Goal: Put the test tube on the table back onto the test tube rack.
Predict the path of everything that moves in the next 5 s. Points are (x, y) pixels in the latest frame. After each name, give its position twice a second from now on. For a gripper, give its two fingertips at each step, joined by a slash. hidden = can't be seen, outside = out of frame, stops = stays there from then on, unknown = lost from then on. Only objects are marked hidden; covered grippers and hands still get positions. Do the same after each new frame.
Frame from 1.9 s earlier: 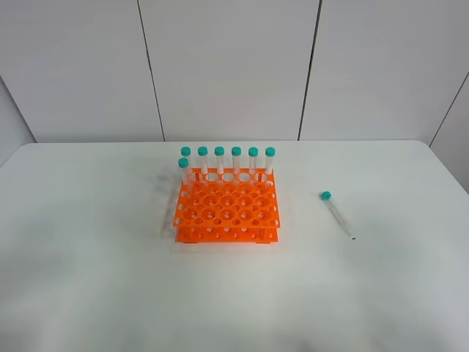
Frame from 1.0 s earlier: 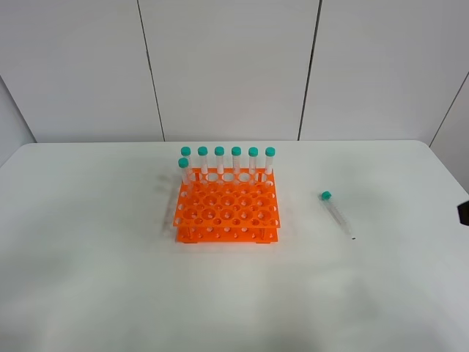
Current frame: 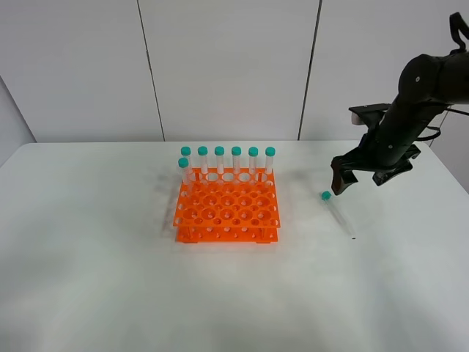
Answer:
clear test tube with green cap: (338, 214) (338, 214) (338, 214) (339, 211) (370, 166) (360, 148) (282, 173) (256, 175) (253, 167) stops
left gripper: outside outside outside outside outside outside outside outside (96, 136)/(74, 153) (126, 107)/(112, 129) (206, 109)/(188, 127)
right gripper: (336, 194)/(379, 185) (329, 215)/(368, 206) (325, 227)/(363, 219) (339, 220)/(350, 218) (370, 180)/(377, 177) (360, 167)/(358, 159) (288, 194)/(283, 184) (262, 197)/(257, 187) (258, 190)/(252, 180) stops

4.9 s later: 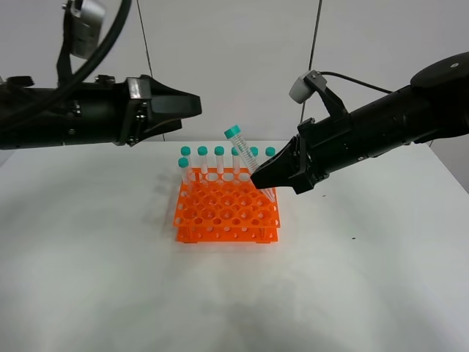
left gripper: (200, 106)/(182, 125) (236, 123)/(219, 136) (252, 129)/(236, 140) (249, 130)/(238, 138) (247, 132)/(241, 136) stops
right gripper: (257, 188)/(251, 177) (257, 188)/(251, 177) (257, 189)/(251, 179) (256, 190)/(251, 180) (262, 185)/(256, 174) (272, 175)/(264, 164) (306, 167)/(331, 154) (357, 162)/(408, 152) (392, 170)/(451, 163) outside outside

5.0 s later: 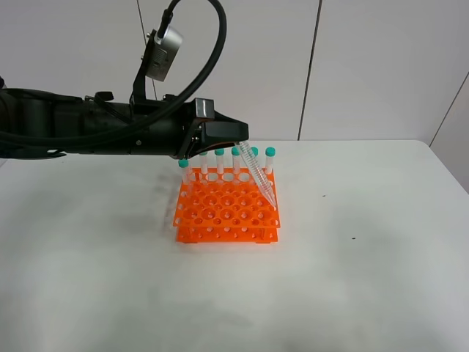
clear test tube with green cap: (254, 169) (253, 163) (222, 147) (169, 123) (166, 129) (198, 155) (205, 150) (203, 161) (202, 166) (202, 171) (203, 176)
left gripper: (248, 132)/(242, 136) (246, 125)/(240, 130) (217, 108)/(212, 113) (163, 96)/(167, 90) (166, 116)/(170, 98) (209, 146)/(205, 124) (223, 132)/(214, 119) (219, 146)/(211, 131) (216, 149)/(208, 137) (217, 155)/(208, 143) (218, 162)/(209, 150)

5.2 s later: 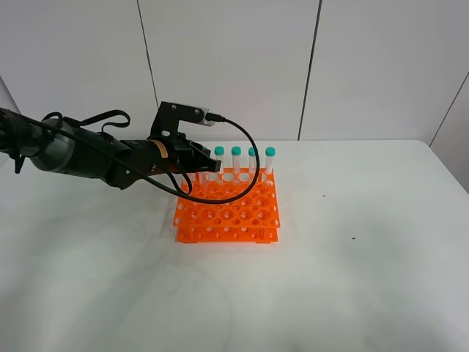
left gripper: (219, 166)/(210, 153) (220, 171)/(210, 159) (219, 175)/(210, 161) (219, 175)/(210, 161) (220, 175)/(213, 161) (212, 127)/(206, 114) (182, 130)/(178, 107) (123, 162)/(154, 165) (53, 168)/(88, 166) (5, 190)/(51, 188) outside

